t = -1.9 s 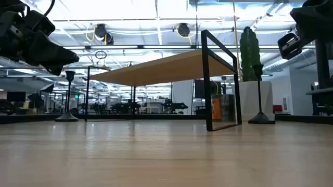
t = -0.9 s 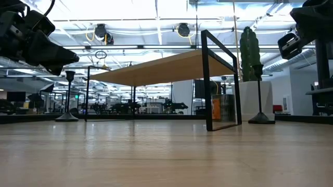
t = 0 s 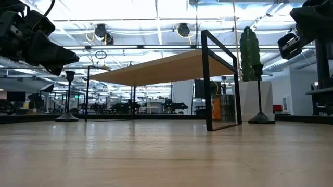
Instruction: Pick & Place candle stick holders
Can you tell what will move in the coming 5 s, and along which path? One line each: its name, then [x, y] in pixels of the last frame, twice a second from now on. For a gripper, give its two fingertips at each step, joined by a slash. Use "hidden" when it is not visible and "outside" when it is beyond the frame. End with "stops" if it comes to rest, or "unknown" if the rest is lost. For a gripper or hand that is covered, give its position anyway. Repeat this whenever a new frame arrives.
robot's left gripper: [78, 59]/[75, 56] [78, 59]/[75, 56] [78, 59]/[75, 56] [86, 44]/[85, 39] [79, 13]/[77, 7] [85, 12]/[87, 8] [83, 23]/[87, 21] [66, 48]/[70, 48] [69, 57]/[72, 58] [69, 58]/[72, 59] [66, 58]/[69, 59]
robot's right gripper: [293, 15]/[293, 15] [293, 15]/[293, 15] [288, 12]/[287, 13] [288, 11]/[287, 12] [288, 8]/[287, 8] [289, 3]/[288, 3] stops

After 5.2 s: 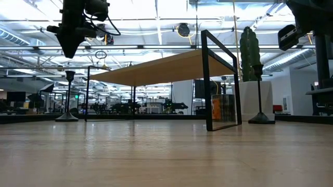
black candlestick holder: [68, 97] [68, 97] [68, 97] [68, 97] [68, 97] [68, 97] [68, 97] [68, 97] [69, 95] [63, 88] [58, 81]
robot's left gripper: [66, 58]/[69, 59] [64, 58]/[70, 59] [60, 59]/[69, 61] [57, 67]/[65, 69] [54, 71]/[62, 73] [59, 62]/[68, 62] [59, 66]/[70, 67] [58, 72]/[69, 74] [63, 80]/[71, 81] [66, 81]/[67, 81] [64, 67]/[64, 67]

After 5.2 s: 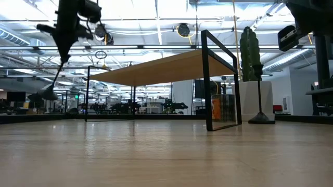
black candlestick holder: [56, 78] [87, 41] [116, 21] [122, 34] [128, 46] [130, 51] [132, 52] [129, 54] stops
robot's left gripper: [63, 57]/[63, 57] [84, 21]/[84, 21] [105, 3]/[105, 3] [123, 17]/[123, 17] [121, 27]/[121, 26] [125, 36]/[125, 36] [125, 36]/[126, 36] [125, 37]/[126, 36] [125, 38]/[128, 36] stops

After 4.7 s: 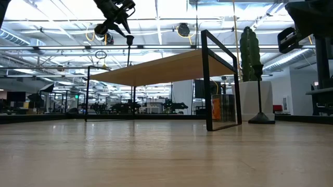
robot's left gripper: [126, 38]/[130, 34] [125, 38]/[129, 35] [116, 30]/[120, 26] [100, 15]/[103, 12] [110, 18]/[113, 13] [106, 36]/[107, 31] [91, 36]/[92, 31] [90, 36]/[91, 31] [89, 34]/[90, 29] [91, 45]/[91, 40] [92, 45]/[91, 39]
robot's right gripper: [288, 9]/[287, 9] [288, 9]/[287, 9] [288, 9]/[287, 9] outside outside outside outside [273, 1]/[273, 1] [262, 4]/[262, 4] [248, 1]/[248, 1] [244, 6]/[244, 6]

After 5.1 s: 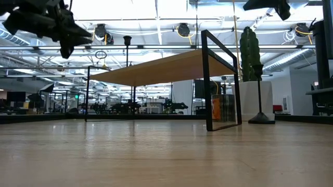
robot's left gripper: [92, 41]/[92, 36] [84, 34]/[84, 28] [86, 26]/[85, 20] [83, 30]/[82, 24] [75, 38]/[75, 32] [75, 38]/[75, 33] [75, 39]/[74, 33] stops
robot's right gripper: [244, 9]/[244, 9] [245, 14]/[245, 14] [250, 33]/[250, 33] [250, 39]/[251, 39] [252, 41]/[252, 41] [256, 43]/[261, 47] [255, 55]/[264, 59] [254, 62]/[264, 66] [253, 70]/[263, 72] [255, 75]/[257, 75] [257, 71]/[258, 71]

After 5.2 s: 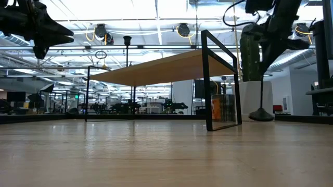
black candlestick holder: [262, 91] [265, 68] [267, 45] [225, 23] [180, 10] [158, 16] [154, 21] [153, 20] [151, 19] [150, 16] [149, 14]
robot's left gripper: [75, 41]/[74, 35] [76, 34]/[75, 28] [76, 31]/[76, 25] [76, 32]/[75, 25] [85, 30]/[84, 24] [106, 9]/[105, 3] [136, 7]/[135, 1] outside [172, 7]/outside [178, 5]/[178, 1] [179, 2]/[179, 1]
robot's right gripper: [264, 66]/[264, 66] [271, 40]/[271, 40] [276, 17]/[276, 17] outside outside outside outside outside outside outside outside

